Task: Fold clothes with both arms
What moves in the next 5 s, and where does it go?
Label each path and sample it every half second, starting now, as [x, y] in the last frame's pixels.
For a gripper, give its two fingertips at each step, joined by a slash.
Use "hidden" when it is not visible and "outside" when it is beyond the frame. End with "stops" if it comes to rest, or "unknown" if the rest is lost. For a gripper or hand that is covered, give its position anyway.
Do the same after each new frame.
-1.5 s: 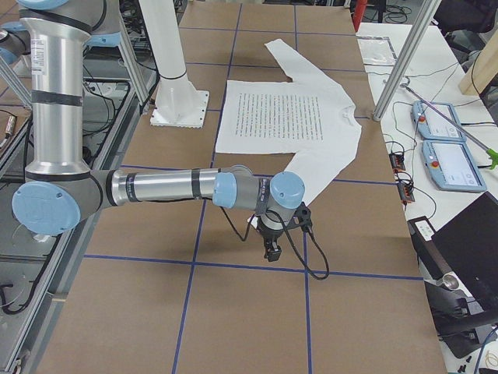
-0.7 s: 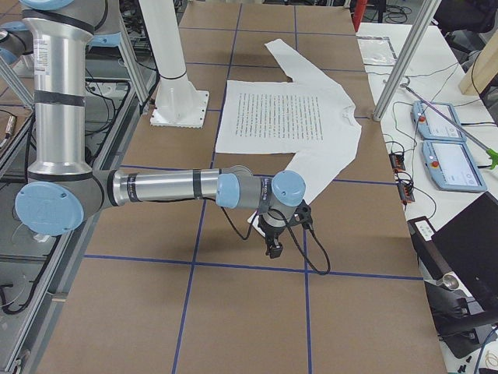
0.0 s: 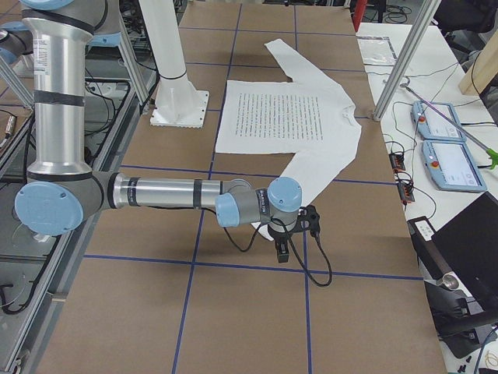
robot's right gripper: [276, 231]/[280, 257] [286, 220]/[290, 244] [296, 204]/[293, 225] [286, 219]/[281, 238] [279, 226]/[274, 243] [273, 232]/[270, 242] [269, 227]/[269, 228] [295, 170]/[295, 171] [322, 101]/[322, 102] [312, 66]/[312, 67] [306, 64]/[305, 65]

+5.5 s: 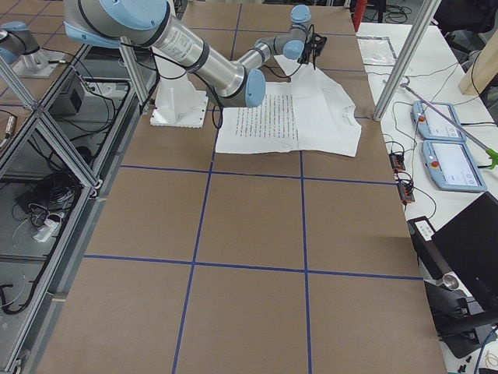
robot's left gripper: [291, 1]/[286, 4] [286, 13]/[283, 16] [282, 27]/[280, 30] [280, 33]/[278, 37] [280, 36]/[278, 40] [278, 39]/[276, 43] [277, 42]/[277, 43] [280, 42]/[280, 42] [287, 41]/[287, 41] [285, 65]/[285, 65] [278, 106]/[279, 106]
robot's right gripper: [307, 63]/[307, 63] [312, 52]/[306, 61] [317, 49]/[308, 64] [316, 55]/[307, 69] [316, 56]/[307, 70] [315, 57]/[306, 72] [316, 69]/[307, 84] [322, 98]/[314, 115] [319, 138]/[315, 158] [317, 161]/[315, 183] [311, 171]/[309, 193]

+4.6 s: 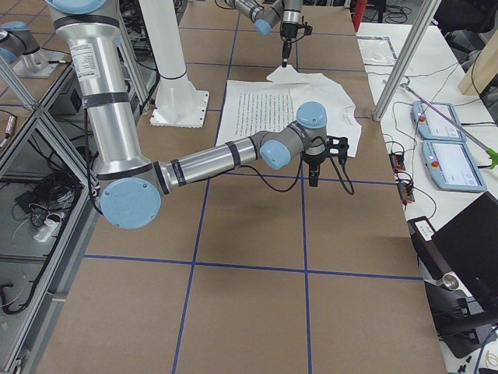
robot's left gripper: [283, 69]/[284, 69] [279, 113]/[279, 113] [279, 130]/[279, 130] [281, 126]/[282, 128] [283, 98]/[285, 98] [286, 69]/[288, 68] [284, 60]/[285, 58] [285, 59]/[287, 56] [286, 58]/[287, 56] [286, 58]/[287, 55] [282, 60]/[284, 58]
robot's right gripper: [317, 163]/[315, 185] [310, 172]/[308, 194] [305, 175]/[302, 197] [302, 167]/[298, 189] [276, 131]/[267, 148] [250, 125]/[240, 140] [237, 133]/[226, 145] [230, 140]/[221, 151] [225, 143]/[217, 152] [219, 147]/[215, 152] [216, 147]/[216, 148]

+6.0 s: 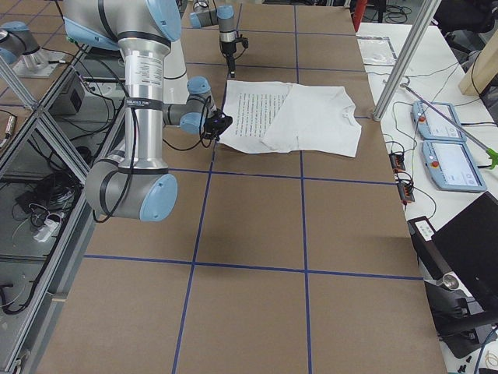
white long-sleeved shirt: [289, 118] [289, 118] [289, 118] [289, 118] [289, 118] [285, 117] [280, 115] [274, 113] [283, 115] [290, 116] [294, 116]
robot's left gripper: [232, 74]/[233, 79] [225, 80]/[226, 84] [225, 80]/[226, 84] [226, 81]/[227, 84] [227, 82]/[227, 82] [226, 76]/[226, 76] [212, 68]/[212, 68] [212, 57]/[212, 57] [250, 59]/[250, 59] [291, 64]/[291, 64] [309, 70]/[309, 70]
robot's right gripper: [218, 140]/[218, 140] [219, 140]/[219, 140] [219, 140]/[219, 140] [219, 140]/[219, 140] [220, 140]/[220, 140] [219, 138]/[219, 138] [206, 131]/[206, 131] [210, 121]/[210, 122] [249, 126]/[248, 126] [288, 134]/[288, 134] [308, 137]/[308, 138]

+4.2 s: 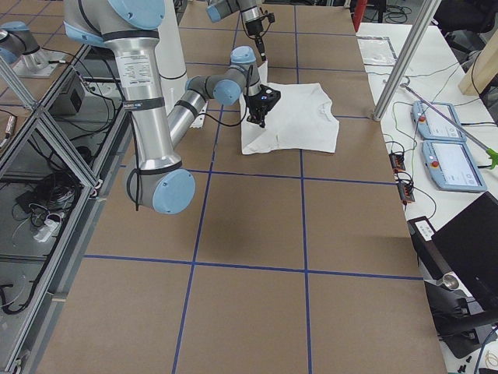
white long-sleeved shirt: [286, 116] [291, 116] [296, 116] [300, 116] stops
robot's left gripper: [264, 62]/[264, 62] [299, 65]/[299, 65] [312, 74]/[312, 74] [317, 77]/[317, 77] [319, 75]/[319, 75] [319, 75]/[319, 75] stops
robot's right gripper: [263, 127]/[262, 127] [296, 135]/[296, 136] [312, 140]/[312, 141] [324, 145]/[324, 145] [330, 144]/[330, 144] [333, 145]/[332, 145] [333, 143]/[331, 147] [324, 135]/[318, 145] [293, 132]/[282, 143] [282, 138]/[270, 149] [280, 143]/[269, 152]

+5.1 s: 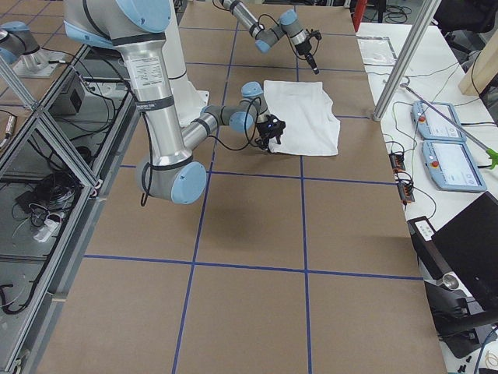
white long-sleeved shirt: [302, 118] [297, 119] [286, 122] [262, 130] [238, 137] [234, 139] [234, 139] [234, 139] [251, 132] [272, 125] [286, 119]
robot's left gripper: [316, 72]/[318, 74] [317, 71]/[318, 73] [317, 69]/[318, 71] [305, 65]/[306, 66] [284, 67]/[288, 67] [257, 80]/[263, 82] [239, 92]/[246, 96] [243, 97]/[247, 100] [260, 95]/[260, 95] [300, 84]/[300, 84] [326, 88]/[328, 89]
robot's right gripper: [279, 144]/[270, 152] [275, 146]/[274, 146] [249, 136]/[248, 137] [199, 129]/[198, 130] [196, 123]/[189, 128] [248, 104]/[233, 117] [264, 100]/[251, 115] stops

